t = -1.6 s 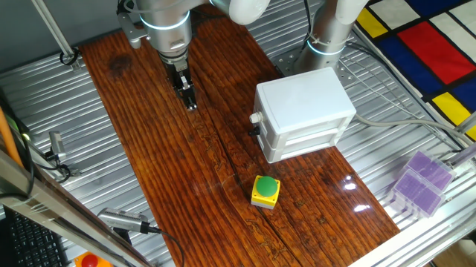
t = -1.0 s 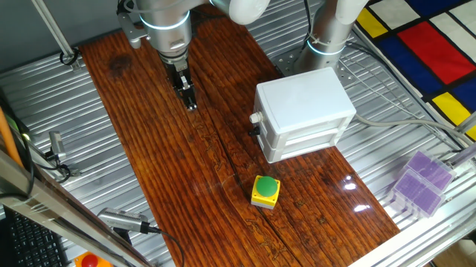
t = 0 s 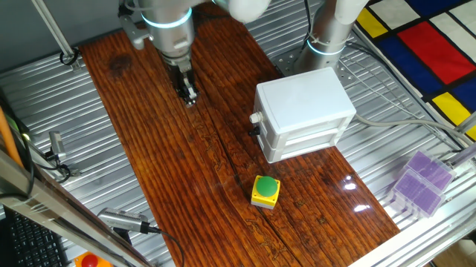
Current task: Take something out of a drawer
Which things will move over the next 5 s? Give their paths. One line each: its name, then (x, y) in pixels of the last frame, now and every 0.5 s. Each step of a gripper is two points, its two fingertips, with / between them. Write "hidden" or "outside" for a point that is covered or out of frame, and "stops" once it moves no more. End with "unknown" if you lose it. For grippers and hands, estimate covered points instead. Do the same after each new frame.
gripper: (190, 106)/(187, 102) (197, 114)/(197, 114) (197, 114)/(197, 114) (197, 114)/(197, 114) (197, 114)/(197, 114) (198, 113)/(198, 113) (211, 121)/(211, 121) (228, 131)/(224, 125) (241, 129)/(232, 114) (248, 127)/(239, 112) (252, 130)/(243, 115)

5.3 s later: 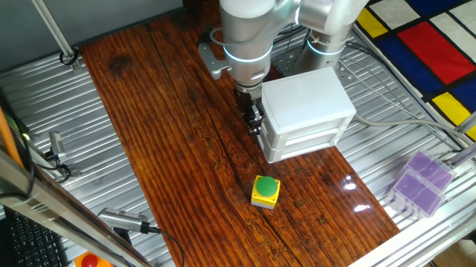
white plastic drawer with white knob: (300, 111) (300, 111) (300, 111) (300, 111) (300, 111) (300, 111) (299, 112) (295, 113) (288, 114) (280, 116) (272, 118)
small wooden block: hidden hidden hidden hidden hidden hidden hidden hidden (269, 126) (261, 128) (254, 129)
gripper: (252, 128)/(245, 116) (254, 126)/(248, 116) (254, 127)/(248, 117) (253, 125)/(249, 118) (252, 125)/(249, 118) (251, 126)/(247, 119) (247, 127)/(244, 121) (245, 128)/(241, 121) (239, 128)/(236, 122) (231, 130)/(228, 123) (222, 129)/(219, 123)

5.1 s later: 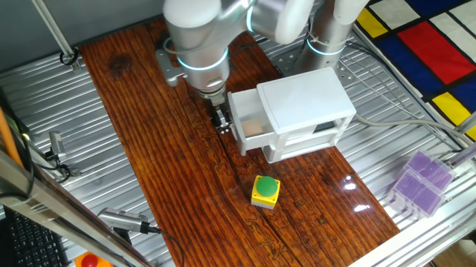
gripper: (221, 130)/(218, 123) (219, 131)/(216, 124) (217, 132)/(214, 125) (217, 132)/(214, 125) (217, 131)/(214, 125) (217, 131)/(214, 125) (217, 131)/(214, 125) (217, 132)/(213, 125) (219, 135)/(211, 120) (224, 127)/(209, 103) (228, 115)/(214, 95)

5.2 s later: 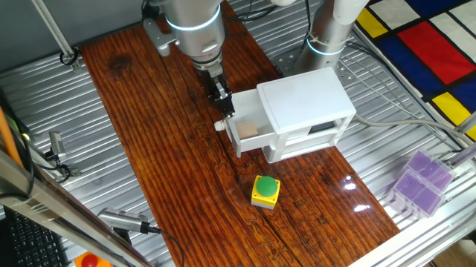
gripper: (228, 116)/(214, 96) (238, 116)/(224, 97) (246, 121)/(234, 102) (248, 123)/(237, 103) (249, 124)/(237, 104) (251, 127)/(236, 102) (252, 128)/(238, 103) (252, 129)/(238, 105) (250, 127)/(240, 108) (250, 123)/(243, 110) (247, 116)/(247, 116)

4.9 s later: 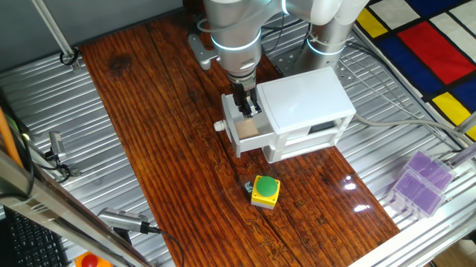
gripper: (248, 117)/(247, 115) (247, 116)/(247, 116) (248, 115)/(248, 115) (249, 114)/(249, 114) (246, 112)/(246, 112) (244, 116)/(241, 110) (245, 123)/(235, 108) (245, 128)/(233, 108) stops

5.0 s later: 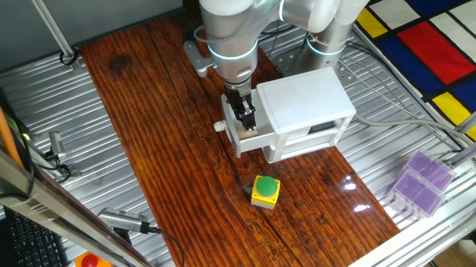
gripper: (247, 128)/(235, 107) (247, 126)/(235, 106) (246, 125)/(234, 105) (246, 124)/(234, 104) (244, 122)/(236, 108) (243, 116)/(240, 112) (242, 113)/(242, 113) stops

